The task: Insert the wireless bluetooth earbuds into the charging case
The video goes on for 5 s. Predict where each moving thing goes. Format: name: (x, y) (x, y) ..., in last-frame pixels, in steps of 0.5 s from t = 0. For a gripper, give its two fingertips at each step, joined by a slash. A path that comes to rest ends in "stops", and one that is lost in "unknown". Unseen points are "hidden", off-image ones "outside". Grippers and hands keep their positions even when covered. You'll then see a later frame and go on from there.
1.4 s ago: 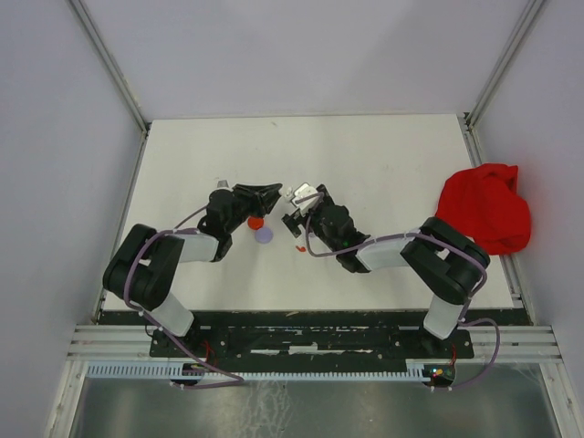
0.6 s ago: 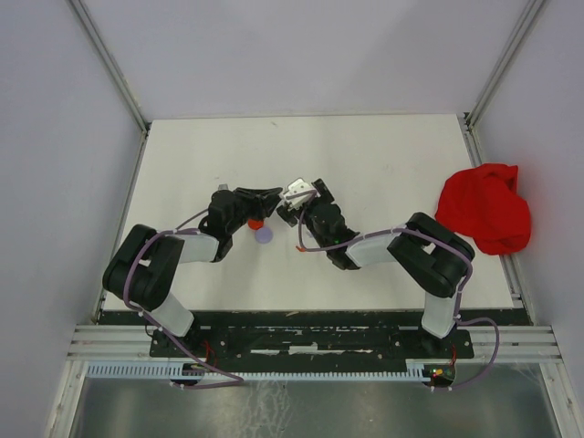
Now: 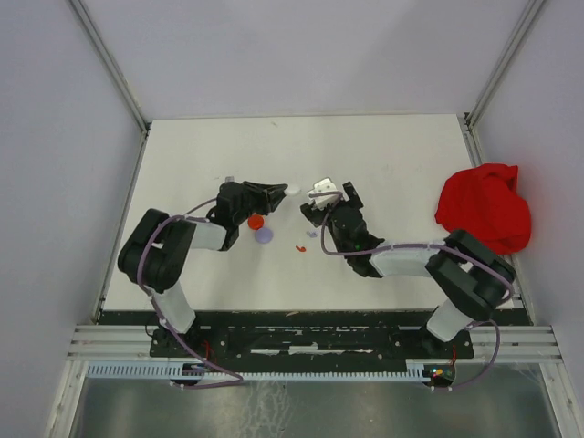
robot's left gripper: (286, 191)/(286, 186) (291, 181)/(292, 178) (288, 179)/(291, 175) (285, 182)/(291, 174) (262, 183)/(274, 167) (248, 197)/(259, 181) (228, 206)/(240, 190) (217, 216)/(229, 198) (210, 222)/(221, 203) stops
robot's right gripper: (315, 200)/(342, 185) (337, 203)/(367, 193) (337, 216)/(366, 205) (334, 218)/(363, 207) (320, 215)/(347, 202) (278, 217)/(300, 202) (267, 226)/(288, 210) (262, 226)/(283, 209) (252, 226)/(272, 209) (249, 225)/(268, 208) (245, 225)/(261, 211)

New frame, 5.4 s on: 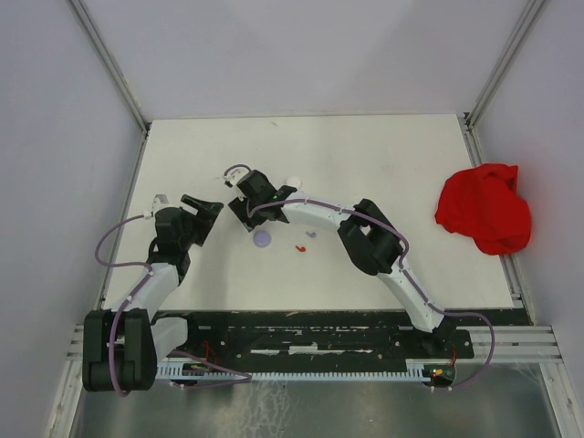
robot's left gripper: (211, 224)/(220, 205) (212, 227)/(222, 207) (220, 227)/(229, 206) (239, 212)/(248, 194) (254, 206)/(261, 192) (260, 197)/(265, 188) (266, 200)/(270, 192) (267, 199)/(270, 193) (269, 202)/(271, 197) stops
robot's right gripper: (245, 225)/(258, 213) (246, 223)/(257, 213) (257, 226)/(267, 216) (261, 210)/(272, 199) (265, 214)/(274, 203) (268, 210)/(277, 201) stops

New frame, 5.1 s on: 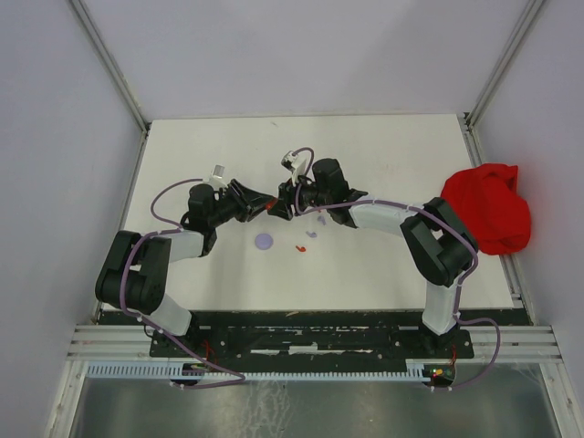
orange charging case: (272, 204) (272, 203) (273, 203) (273, 203) (274, 207) (277, 201) (280, 195) (281, 191) (278, 188) (273, 189) (270, 191)
robot's left gripper: (270, 203)/(273, 198) (271, 203)/(273, 198) (270, 203)/(273, 198) (270, 202)/(272, 199) (270, 203)/(272, 200) (273, 192)/(274, 189) (277, 188)/(278, 185) (278, 186)/(279, 183) (278, 184)/(279, 181) (266, 185)/(266, 181) (265, 189)/(264, 185)
robot's right gripper: (269, 211)/(277, 202) (270, 211)/(278, 201) (271, 212)/(279, 202) (271, 212)/(279, 202) (273, 201)/(290, 186) (292, 188)/(316, 179) (290, 192)/(314, 182) (289, 200)/(314, 190) (287, 196)/(311, 187) (299, 195)/(321, 187) (308, 203)/(324, 196)

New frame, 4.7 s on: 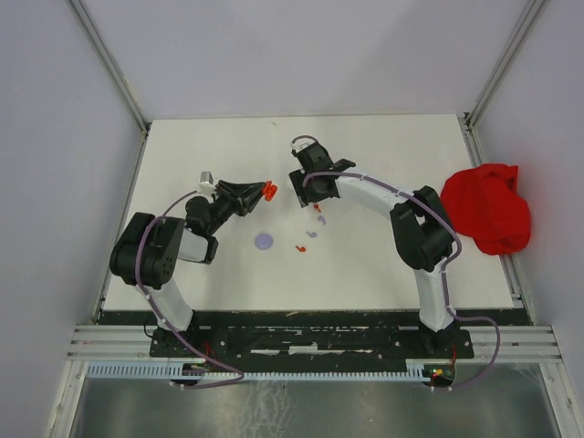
orange charging case: (270, 191) (270, 191) (269, 192) (269, 193) (269, 194) (269, 195) (274, 195) (287, 195) (295, 194) stops
robot's left gripper: (266, 188)/(265, 184) (265, 189)/(264, 185) (265, 189)/(264, 186) (265, 190)/(265, 187) (266, 191)/(265, 188) (266, 192)/(265, 188) (269, 194)/(268, 190) (286, 189)/(284, 185) (292, 191)/(290, 186) (292, 190)/(289, 185) (292, 186)/(290, 182)
robot's right gripper: (304, 202)/(321, 194) (310, 203)/(325, 198) (311, 208)/(322, 203) (311, 206)/(319, 202) (313, 205)/(317, 204) (315, 203)/(319, 202) (308, 176)/(311, 174) (297, 173)/(300, 171) (293, 175)/(296, 173) stops

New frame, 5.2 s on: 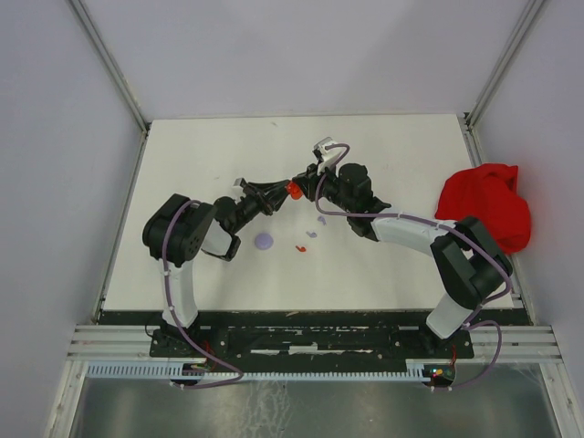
orange charging case: (294, 190) (290, 188) (287, 186) (280, 184) (266, 188) (262, 189) (259, 189) stops
robot's left gripper: (292, 186)/(290, 181) (292, 185)/(289, 180) (292, 183)/(289, 178) (277, 182)/(274, 178) (262, 187)/(259, 183) (258, 188)/(255, 183) (255, 188)/(252, 183) stops
robot's right gripper: (294, 178)/(297, 176) (295, 181)/(297, 179) (290, 184)/(305, 175) (310, 182)/(329, 174) (311, 243)/(327, 231) (312, 260)/(326, 249) (305, 255)/(319, 244) (302, 245)/(317, 235) (305, 234)/(319, 224) (304, 228)/(319, 217) (308, 230)/(323, 219)

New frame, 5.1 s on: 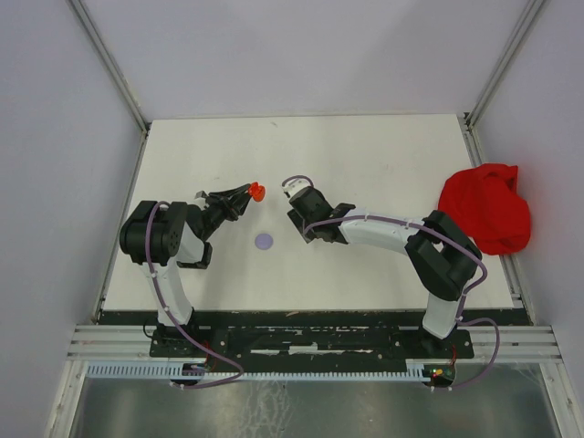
robot's right gripper: (308, 230)/(323, 219) (311, 231)/(326, 221) (312, 235)/(326, 225) (308, 232)/(322, 222) (301, 227)/(316, 217) (300, 222)/(313, 213) (298, 224)/(308, 217) (298, 222)/(306, 218) (301, 221)/(306, 218) (303, 218)/(305, 217) (287, 175)/(289, 173)

